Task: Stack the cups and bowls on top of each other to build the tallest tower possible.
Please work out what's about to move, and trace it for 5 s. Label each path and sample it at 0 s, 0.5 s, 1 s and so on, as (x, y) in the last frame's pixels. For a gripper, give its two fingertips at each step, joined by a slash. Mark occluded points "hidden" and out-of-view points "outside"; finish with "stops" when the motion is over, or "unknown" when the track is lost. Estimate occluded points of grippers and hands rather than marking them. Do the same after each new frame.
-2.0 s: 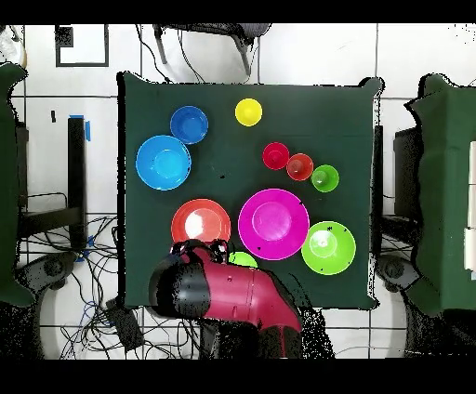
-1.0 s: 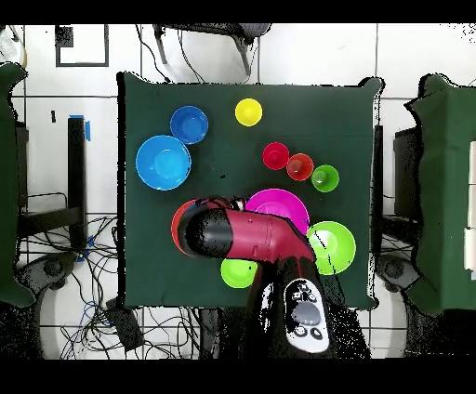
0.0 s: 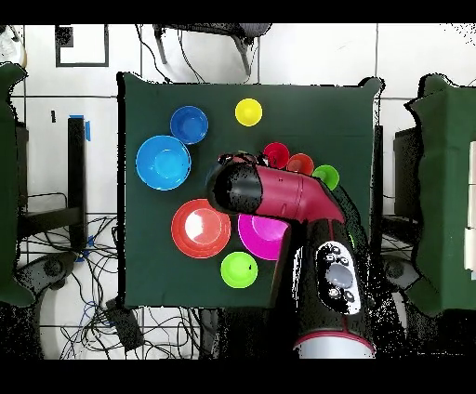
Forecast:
gripper: (241, 158)/(257, 159) (234, 149)/(250, 149) (217, 146)/(233, 145) (188, 136)/(204, 136) (164, 137)/(180, 136) (154, 148)/(169, 146) (165, 145)/(180, 143) (181, 141)/(197, 140) (194, 139)/(210, 138) (198, 142)/(213, 141) (193, 144)/(208, 143)

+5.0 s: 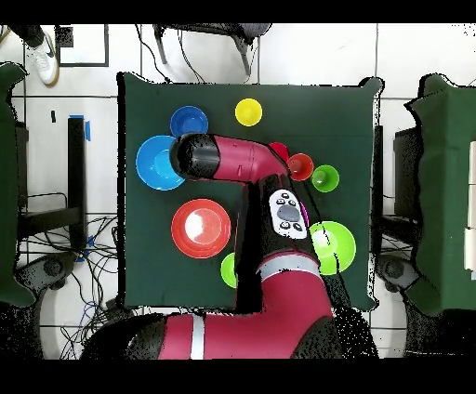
large light blue bowl: (164, 163) (164, 163) (164, 163) (168, 165) (176, 168) (176, 167) (175, 166) (165, 161) (161, 158) (162, 159) (169, 163)
gripper: (196, 143)/(211, 143) (188, 143)/(203, 143) (185, 155)/(200, 155) (186, 168)/(200, 168) (187, 170)/(200, 170) (187, 170)/(200, 170) (187, 169)/(200, 169) (186, 167)/(195, 166) (184, 155)/(184, 155) (184, 156)/(184, 156) (187, 160)/(187, 160)

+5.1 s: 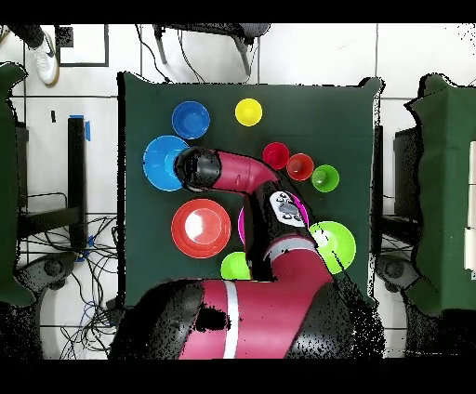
large light blue bowl: (170, 164) (192, 174) (206, 181) (209, 185) (216, 189) (222, 188) (221, 189) (220, 188) (225, 187) stops
orange-red bowl: (201, 228) (201, 228) (202, 234) (203, 238) stops
gripper: (193, 166)/(193, 166) (215, 176)/(215, 176) (226, 186)/(226, 186) (230, 190)/(230, 190) (237, 193)/(237, 193) (237, 196)/(244, 195) (232, 196)/(245, 195) (230, 193)/(244, 192) (234, 188)/(248, 187) (237, 184)/(252, 182) (237, 181)/(252, 180)

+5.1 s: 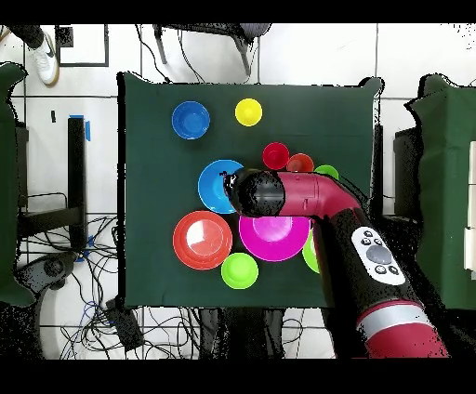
gripper: (237, 180)/(252, 178) (244, 170)/(259, 168) (256, 157)/(272, 155) (272, 147)/(289, 146) (281, 148)/(297, 147) (278, 151)/(293, 150) (270, 155)/(285, 154) (266, 159)/(280, 158) (263, 162)/(277, 161) (260, 164)/(274, 163) (259, 165)/(273, 164)

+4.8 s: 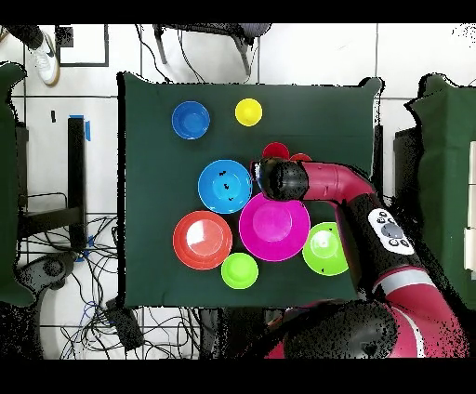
crimson red cup: (276, 155) (276, 155) (276, 155) (279, 152) (279, 150) (275, 148) (271, 145) (254, 150) (243, 166) (235, 179) (226, 185)
gripper: (259, 166)/(273, 165) (261, 163)/(274, 161) (261, 158)/(274, 156) (261, 157)/(268, 156) (267, 153)/(267, 153) (262, 150)/(262, 150) (259, 147)/(259, 147) (242, 152)/(242, 152) (229, 169)/(229, 169) (224, 183)/(224, 183) (215, 189)/(215, 189)

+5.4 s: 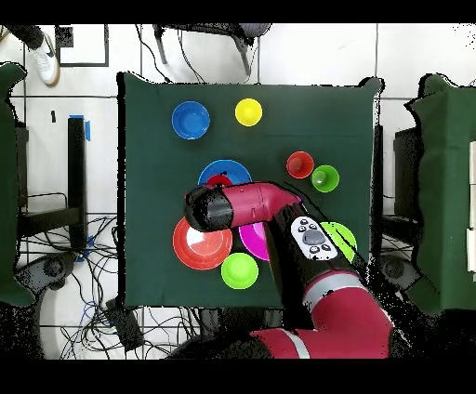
crimson red cup: (219, 189) (222, 195) (227, 197) (230, 196) (228, 193) (227, 191) (227, 190) (227, 191) (226, 193) stops
gripper: (206, 194)/(206, 194) (211, 202)/(211, 202) (217, 203)/(217, 203) (219, 201)/(219, 201) (217, 196)/(217, 196) (215, 194)/(215, 194) (215, 194)/(215, 194) (215, 194)/(215, 194) (217, 195)/(217, 195) (210, 197)/(223, 193) (210, 197)/(223, 192)

